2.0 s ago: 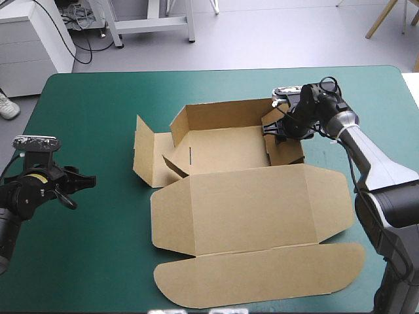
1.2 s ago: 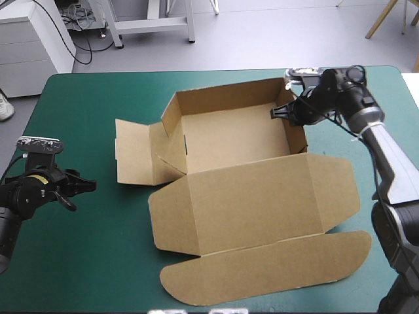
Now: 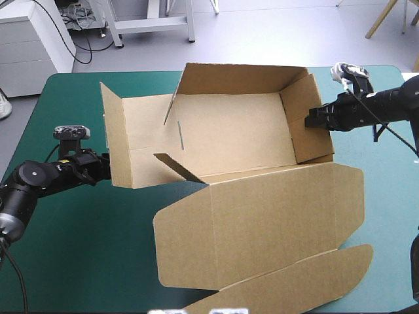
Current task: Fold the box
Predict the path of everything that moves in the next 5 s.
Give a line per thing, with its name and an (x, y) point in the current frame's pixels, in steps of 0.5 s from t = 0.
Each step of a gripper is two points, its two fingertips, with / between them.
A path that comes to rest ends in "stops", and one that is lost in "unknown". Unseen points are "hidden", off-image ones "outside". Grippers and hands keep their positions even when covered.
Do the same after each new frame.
brown cardboard box: (246, 186) (249, 188) (253, 187) (250, 184) (244, 184) (228, 188) (223, 194) (221, 199) (216, 200) (217, 199) (217, 203)
left gripper: (118, 158)/(120, 165) (143, 149)/(145, 155) (162, 139)/(164, 144) (170, 122)/(172, 128) (182, 109)/(184, 116) (177, 108)/(182, 111) (166, 107)/(176, 118) (161, 116)/(170, 128) (154, 124)/(162, 131) (155, 125)/(162, 132) (159, 131)/(165, 136)
right gripper: (306, 124)/(313, 122) (305, 124)/(312, 123) (304, 125)/(312, 123) (302, 123)/(310, 121) (298, 119)/(305, 117) (284, 119)/(291, 118) (278, 126)/(285, 124) (274, 130)/(281, 128) (268, 134)/(275, 132) (269, 136)/(275, 134) (269, 140)/(275, 138)

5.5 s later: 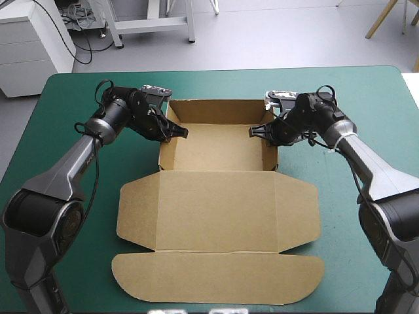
brown cardboard box: (218, 207) (220, 203) (220, 203) (222, 204) (224, 205) (232, 205) (320, 186) (344, 186) (347, 186) stops
left gripper: (162, 136)/(168, 141) (160, 133)/(177, 138) (136, 120)/(153, 113) (108, 145)/(132, 145) (80, 170)/(111, 178) (54, 194)/(91, 208) (52, 194)/(89, 209) (51, 194)/(87, 208) (49, 191)/(86, 205) (43, 184)/(82, 198) (30, 183)/(67, 195)
right gripper: (268, 144)/(274, 142) (258, 131)/(279, 130) (276, 126)/(289, 127) (272, 129)/(284, 129) (269, 133)/(278, 132) (273, 137)/(280, 134) (382, 134)/(388, 132) (411, 141)/(416, 139) (397, 127)/(408, 123) (377, 106)/(385, 89) (335, 119)/(349, 107)

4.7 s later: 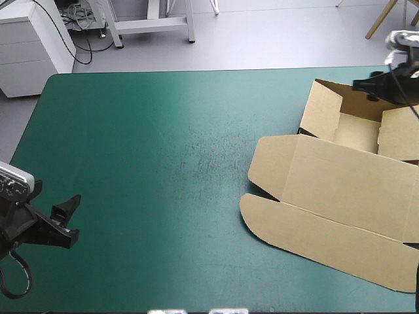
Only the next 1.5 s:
left gripper: (41, 182)/(81, 196) (26, 185)/(61, 196) (39, 221)/(71, 233) (61, 244)/(88, 256)
right gripper: (370, 98)/(376, 76) (319, 135)/(336, 128) (338, 225)/(343, 220) (335, 249)/(340, 245)

